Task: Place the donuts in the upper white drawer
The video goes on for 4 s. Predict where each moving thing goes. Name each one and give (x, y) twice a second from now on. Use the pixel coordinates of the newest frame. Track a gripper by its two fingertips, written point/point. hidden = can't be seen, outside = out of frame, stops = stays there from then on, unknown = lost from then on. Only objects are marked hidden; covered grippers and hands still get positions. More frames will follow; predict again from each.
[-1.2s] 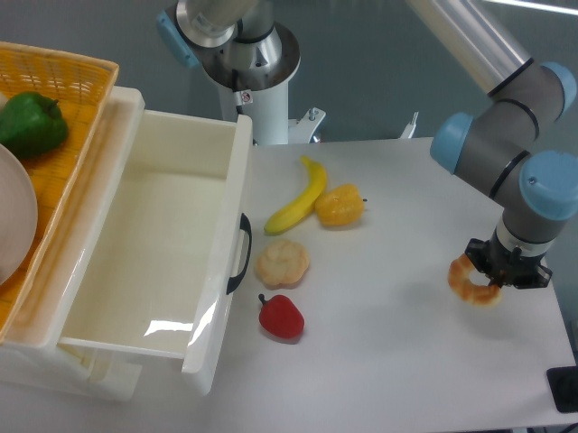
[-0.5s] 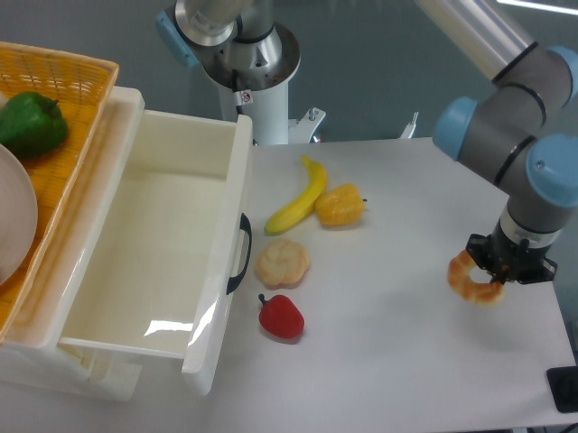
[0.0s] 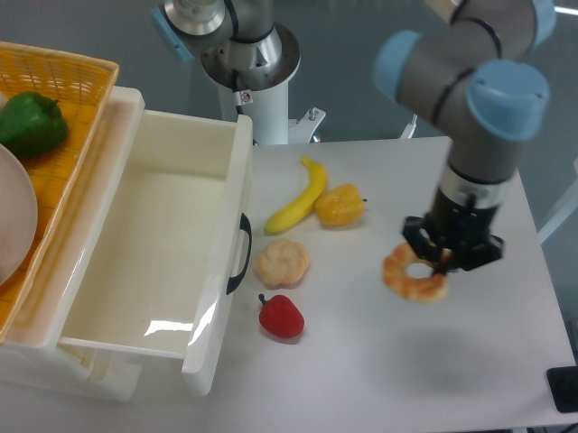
glazed orange donut: (415, 272) (324, 260) (232, 248) (178, 247) (164, 257) (170, 271) (175, 285) stops
gripper: (435, 275)/(435, 275) (347, 261)/(347, 261) (253, 246)/(251, 246) (191, 253)/(167, 242) (205, 250)/(146, 223) (215, 246)/(155, 221) (362, 240)/(297, 224) (447, 254)/(389, 233) (482, 271)/(435, 242)

